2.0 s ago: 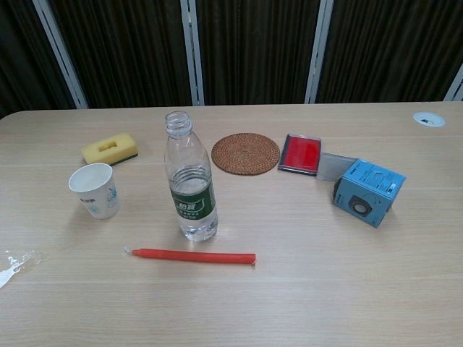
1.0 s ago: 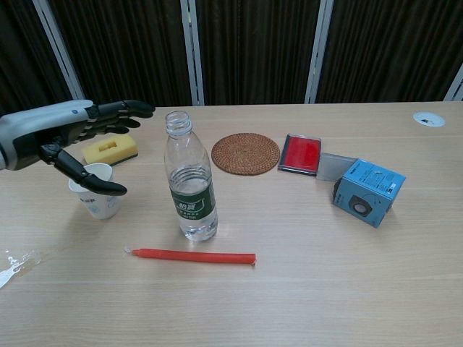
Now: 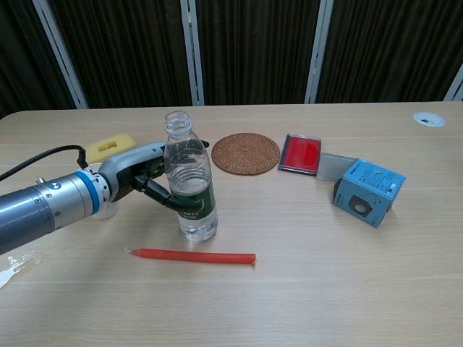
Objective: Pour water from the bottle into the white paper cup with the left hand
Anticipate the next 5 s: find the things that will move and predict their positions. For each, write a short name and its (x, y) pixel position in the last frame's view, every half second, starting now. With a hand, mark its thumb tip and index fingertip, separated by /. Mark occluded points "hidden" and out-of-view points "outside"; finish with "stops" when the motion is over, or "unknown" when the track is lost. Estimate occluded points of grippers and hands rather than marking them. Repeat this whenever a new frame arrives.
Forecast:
clear water bottle with green label: (190, 181) (190, 181) (188, 177) (187, 143) (94, 67) (16, 103) (1, 126) (18, 141) (17, 140) (12, 141) (9, 142)
left five-fingered robot hand: (201, 207)/(208, 144) (208, 216)/(214, 156) (213, 205)/(216, 182) (215, 175)/(218, 153) (123, 102)/(126, 81) (33, 137)/(41, 116) (11, 158)/(24, 137) (24, 168)/(35, 126) (19, 165)/(36, 122) (12, 166)/(33, 124) (7, 165)/(33, 127)

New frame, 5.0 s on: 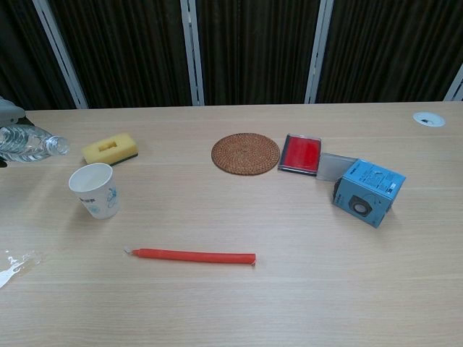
clear water bottle with green label: (9, 142) (9, 141) (9, 140) (16, 139) (26, 129) (45, 102) (46, 97) (49, 115) (53, 130) (54, 140) (55, 145)
left five-fingered robot hand: (7, 165)/(33, 127) (4, 162)/(33, 125) (4, 160)/(35, 124) (12, 160)/(39, 121) (33, 155)/(42, 112) (68, 130)/(73, 110) (77, 120)/(75, 107) (81, 134)/(78, 121) (84, 147)/(82, 135) (85, 156)/(85, 145) (83, 165)/(79, 137)

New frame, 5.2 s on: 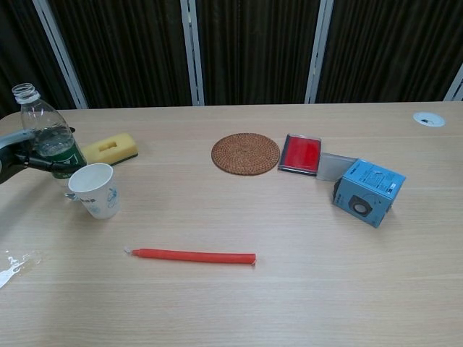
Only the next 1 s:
left five-fingered robot hand: (82, 168)/(74, 129) (61, 161)/(52, 116) outside

